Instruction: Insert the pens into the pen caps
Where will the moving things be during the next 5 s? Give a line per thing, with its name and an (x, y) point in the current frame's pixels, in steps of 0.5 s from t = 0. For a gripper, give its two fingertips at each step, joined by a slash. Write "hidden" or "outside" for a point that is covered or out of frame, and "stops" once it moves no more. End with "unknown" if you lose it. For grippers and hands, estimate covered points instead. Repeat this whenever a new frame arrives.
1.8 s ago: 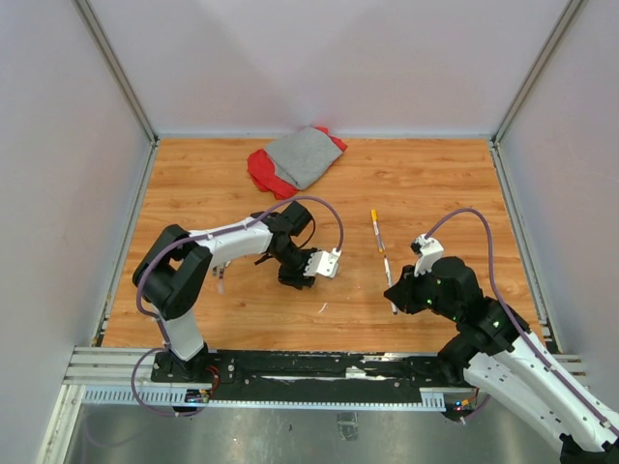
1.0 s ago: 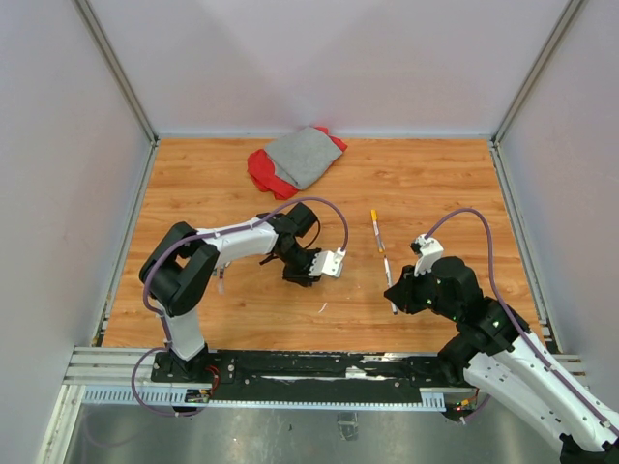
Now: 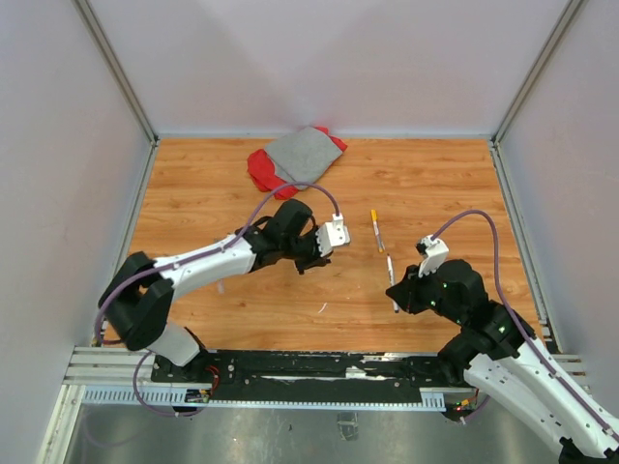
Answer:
white pen with blue tip: (392, 283) (391, 283) (389, 282) (387, 281) (384, 279) (370, 281) (347, 288) (334, 293) (328, 293) (322, 293) (319, 288)
robot's left gripper: (326, 264)/(326, 264) (328, 267)/(328, 267) (321, 266)/(321, 266) (307, 257)/(307, 257) (300, 252)/(300, 252) (305, 247)/(305, 247) stops
robot's right gripper: (388, 290)/(391, 289) (387, 289)/(390, 288) (386, 289)/(389, 288) (384, 289)/(387, 288) (381, 285)/(383, 284) (370, 291)/(372, 290) (342, 297)/(345, 296) (329, 301)/(331, 300) (324, 301)/(326, 299) (318, 301)/(319, 299) (314, 298)/(316, 296)

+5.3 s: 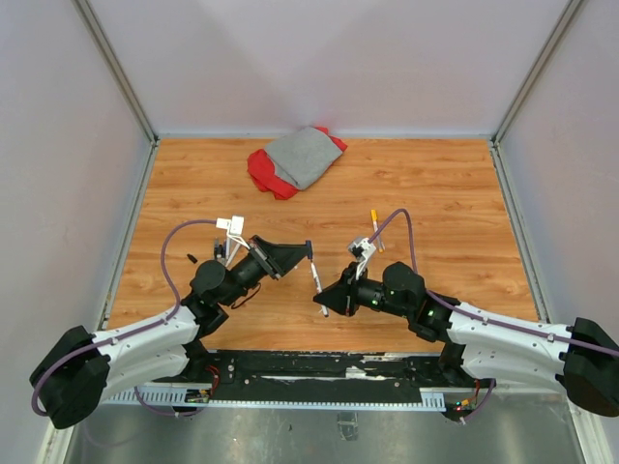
white pen with blue tip: (319, 287) (320, 285) (321, 282) (325, 277) (328, 277) (322, 284) (318, 285) (316, 282) (318, 276) (322, 270) (326, 264)
dark blue pen cap: (309, 249) (313, 255) (315, 255) (320, 252) (323, 252) (314, 260) hidden hidden hidden hidden hidden
robot's left gripper: (309, 248)/(309, 248) (313, 255)/(313, 255) (316, 256)/(316, 256) (317, 256)/(319, 257) (309, 252)/(317, 258) (304, 251)/(316, 255) (309, 253)/(315, 254) (312, 253)/(313, 254) (313, 249)/(314, 249) (318, 243)/(320, 243) (321, 238)/(322, 238)
robot's right gripper: (314, 297)/(316, 295) (315, 294)/(317, 293) (317, 287)/(319, 286) (318, 284)/(320, 283) (324, 282)/(326, 280) (316, 292)/(318, 290) (311, 291)/(313, 289) (312, 289)/(314, 287) (313, 281)/(315, 278) (318, 273)/(320, 271) (321, 266)/(323, 264)

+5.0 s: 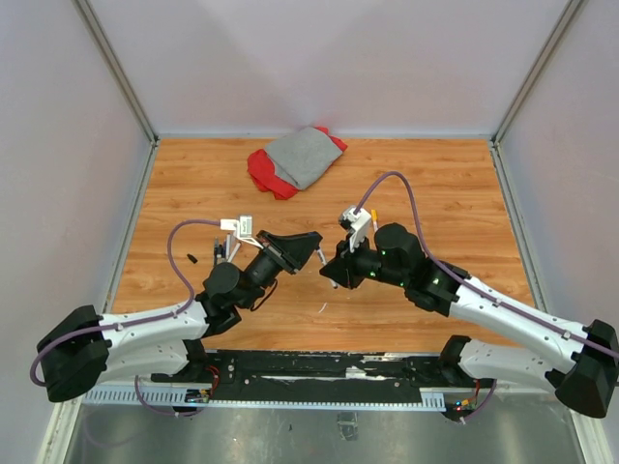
white pen with blue tip: (326, 264) (331, 261) (334, 258) (336, 248) (344, 231) (354, 245) (355, 246) (361, 233) stops
dark blue pen cap: hidden hidden (322, 233) (323, 223) (336, 206) (346, 221) (345, 224) hidden hidden hidden hidden
robot's left gripper: (321, 238)/(322, 238) (328, 236)/(330, 237) (330, 233)/(331, 234) (338, 236)/(340, 236) (339, 257)/(347, 262) (313, 257)/(335, 262) (259, 235)/(289, 234) (232, 236)/(265, 240) stops
robot's right gripper: (321, 266)/(324, 264) (326, 264)/(328, 262) (329, 259)/(331, 256) (330, 250)/(333, 248) (337, 236)/(339, 235) (350, 249)/(353, 247) (354, 250)/(357, 249) (359, 237)/(362, 237) stops

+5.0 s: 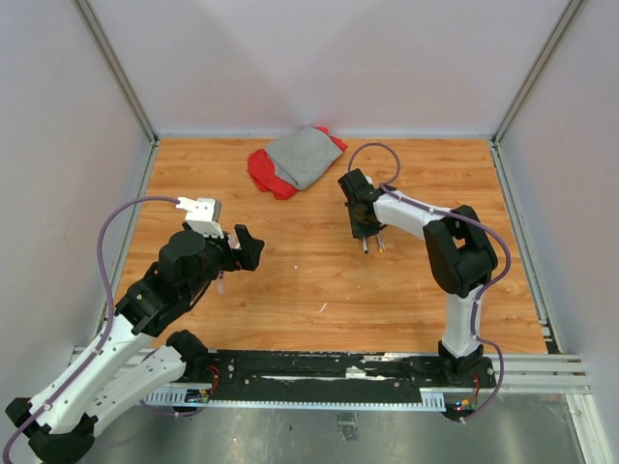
robot's left gripper: (229, 237)/(263, 241) (229, 237)/(263, 241) (247, 254)/(280, 254) (250, 260)/(283, 258) (241, 249)/(274, 245) (227, 247)/(257, 239) (210, 254)/(228, 245) (210, 267)/(221, 261) (206, 268)/(217, 261) (207, 268)/(215, 263) (210, 264)/(212, 262)
robot's right gripper: (360, 236)/(366, 235) (359, 236)/(367, 235) (362, 226)/(376, 223) (379, 261)/(399, 257) (380, 273)/(409, 266) (380, 279)/(407, 271) (382, 280)/(409, 272) (382, 282)/(409, 274) stops

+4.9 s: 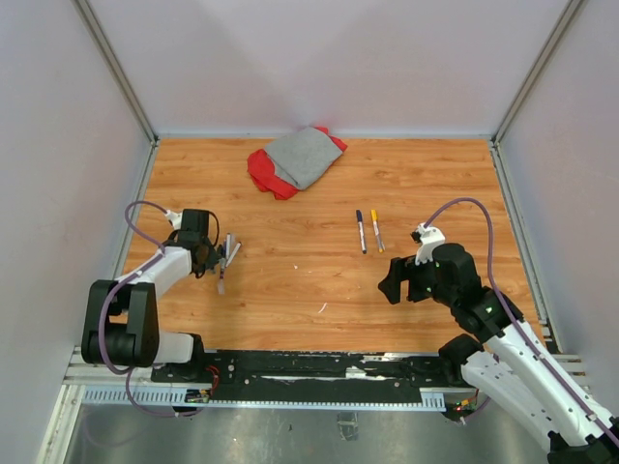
dark teal pen: (215, 257) (213, 254) hidden hidden (286, 277) stops
translucent pen cap: (221, 287) (221, 287) hidden hidden hidden hidden hidden (221, 287) (221, 287) (221, 287) (239, 289)
robot's left gripper: (209, 264)/(212, 263) (210, 261)/(211, 260) (235, 250)/(237, 250) (279, 284)/(281, 283) (279, 285)/(287, 284) (276, 269)/(287, 268) (231, 273)/(238, 269) (214, 285)/(223, 280) (213, 285)/(222, 279) (217, 286)/(221, 283) (238, 288)/(242, 286)

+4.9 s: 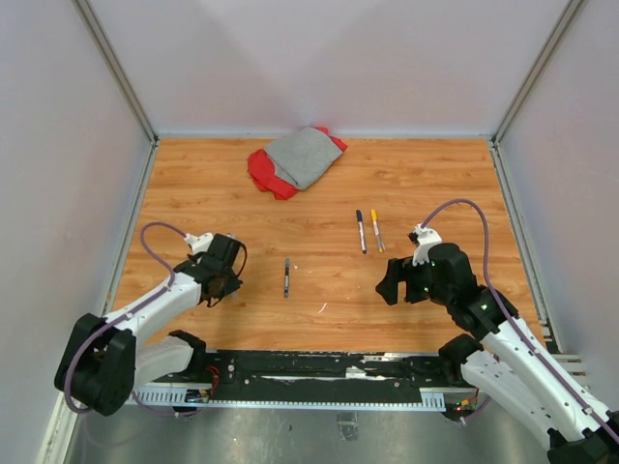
translucent pen cap: (233, 290) (276, 283) stops
robot's left gripper: (231, 288)/(234, 286) (275, 278)/(278, 277) (263, 277)/(278, 274) (212, 247)/(230, 236) (182, 253)/(197, 239) (180, 249)/(196, 236) (226, 258)/(245, 251) (259, 272)/(276, 270) (243, 260)/(257, 257) (205, 263)/(216, 257) (214, 267)/(224, 263)
robot's right gripper: (377, 287)/(405, 280) (377, 287)/(404, 280) (377, 287)/(404, 280) (375, 282)/(402, 274) (377, 279)/(405, 269) (378, 276)/(407, 267) (377, 278)/(405, 270) (375, 283)/(401, 277) (377, 288)/(403, 281) stops

